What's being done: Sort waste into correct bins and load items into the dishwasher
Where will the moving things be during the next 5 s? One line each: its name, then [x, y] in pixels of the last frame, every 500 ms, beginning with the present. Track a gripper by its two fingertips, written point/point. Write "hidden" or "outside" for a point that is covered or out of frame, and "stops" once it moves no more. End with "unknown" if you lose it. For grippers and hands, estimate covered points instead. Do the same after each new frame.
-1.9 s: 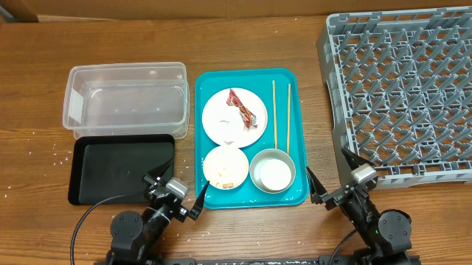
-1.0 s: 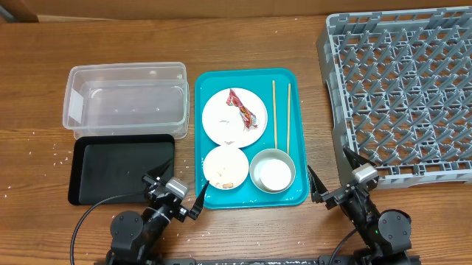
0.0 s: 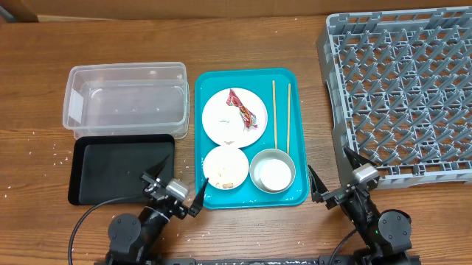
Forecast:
white cup: [275, 174] [275, 174] [275, 174] [275, 174] [275, 174] [275, 174] [275, 174] [275, 174] [273, 170] [271, 165] [273, 147]
robot's left gripper: [172, 156]/[206, 179] [177, 149]/[212, 176] [206, 116]/[231, 142] [215, 134]/[240, 138] [227, 121]/[266, 138] [227, 116]/[266, 133] [226, 118]/[265, 135] [235, 137]/[266, 149] [254, 164]/[267, 170] [260, 171]/[261, 171] [261, 136]/[261, 136]
robot's right gripper: [308, 166]/[343, 148] [315, 171]/[351, 150] [312, 142]/[349, 133] [311, 131]/[344, 134] [341, 130]/[374, 142] [307, 146]/[337, 142] [311, 114]/[347, 114] [311, 144]/[347, 154] [313, 139]/[349, 152] [313, 137]/[349, 150] [309, 125]/[343, 136]

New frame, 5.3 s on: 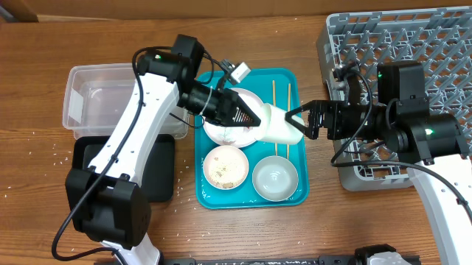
white cup: [279, 124] [280, 116] [278, 110] [323, 120] [368, 130] [389, 137] stops
robot's left gripper: [260, 122]/[260, 122] [265, 111]/[265, 110] [265, 109]/[265, 108] [257, 117]/[266, 114] [251, 120]/[265, 118] [247, 121]/[263, 121] [231, 135]/[250, 135] [232, 157]/[248, 157] [237, 154]/[251, 152] [240, 161]/[246, 160] [243, 166]/[243, 166]
robot's right gripper: [285, 119]/[309, 115] [281, 130]/[290, 115] [286, 125]/[290, 114] [354, 120]/[374, 129] [400, 129]/[423, 145] [382, 122]/[416, 145] [371, 100]/[400, 125] [366, 117]/[396, 140] stops

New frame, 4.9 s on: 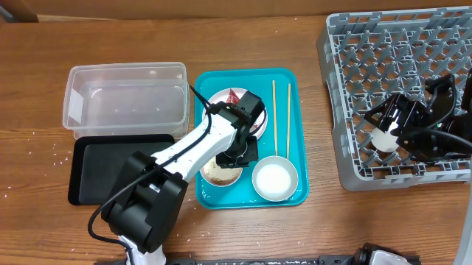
small pink bowl: [221, 165] [218, 146] [161, 135] [139, 150] [136, 145] [150, 144] [169, 143] [207, 155] [220, 161] stops
white rice: [221, 168] [218, 151] [155, 141] [136, 177] [129, 179] [127, 178] [127, 176] [124, 174] stops
robot's left gripper: [242, 166]/[243, 166] [239, 147]/[239, 147] [175, 125]/[175, 125] [138, 142]/[138, 142] [131, 139]/[131, 139] [135, 140]/[135, 140] [151, 136]/[151, 136] [234, 157]/[234, 157] [232, 166]/[241, 167] [228, 123]/[253, 127] [226, 120]/[243, 122]

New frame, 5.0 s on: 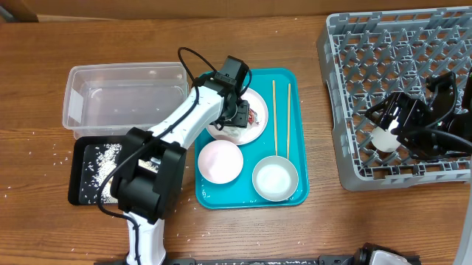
crumpled white napkin: [231, 123] [229, 123] [196, 95] [148, 108] [142, 104] [142, 104] hidden hidden [142, 104] stops
red wrapper: [243, 107] [243, 107] [243, 107] [243, 107] [243, 107] [230, 104] [194, 100] [165, 106] [139, 112] stops
robot's left gripper: [224, 120]/[243, 121] [236, 128]/[236, 128] [197, 86]/[197, 86] [138, 91]/[158, 86] [223, 94]/[247, 97] [246, 121]/[246, 121] [163, 91]/[165, 90] [144, 107]/[176, 99] [204, 100]/[241, 104] [218, 117]/[255, 126] [180, 123]/[228, 131]

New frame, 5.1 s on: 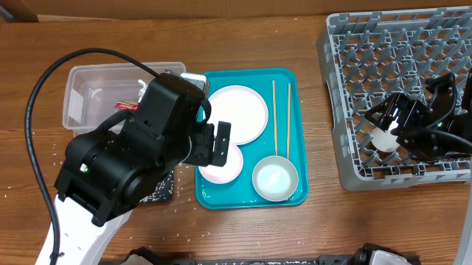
robot's left gripper: [176, 127]/[225, 135] [173, 81]/[224, 97] [145, 94]/[195, 114] [162, 135]/[203, 154] [165, 152]/[203, 168] stops
robot's right gripper: [365, 117]/[396, 138] [365, 117]/[396, 138] [365, 117]/[396, 138] [365, 117]/[396, 138] [365, 117]/[396, 138] [365, 117]/[396, 138] [367, 106]/[394, 131] [286, 126]/[322, 127] [250, 130]/[278, 129] [273, 121]/[285, 123] [275, 134]/[276, 134]

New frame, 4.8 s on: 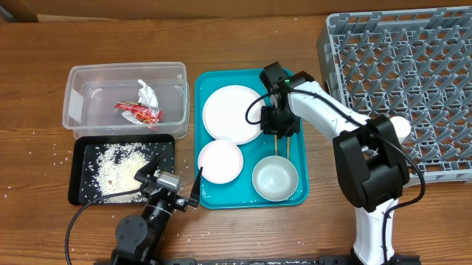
wooden chopstick: [274, 117] [286, 107] [333, 93] [355, 97] hidden hidden hidden hidden hidden hidden hidden
wooden chopstick: [288, 121] [288, 121] [288, 121] [288, 121] [288, 121] [288, 121] [290, 123] [291, 124] [331, 96] [357, 94] hidden
robot's right gripper: [269, 133]/[278, 133] [283, 137]/[284, 137] [359, 78]/[360, 78] [357, 104]/[360, 104] [309, 113]/[322, 111] [281, 119]/[297, 119] [288, 137]/[298, 138] [293, 141]/[294, 141] [329, 103]/[330, 103] [352, 99]/[358, 98] [311, 106]/[331, 106]

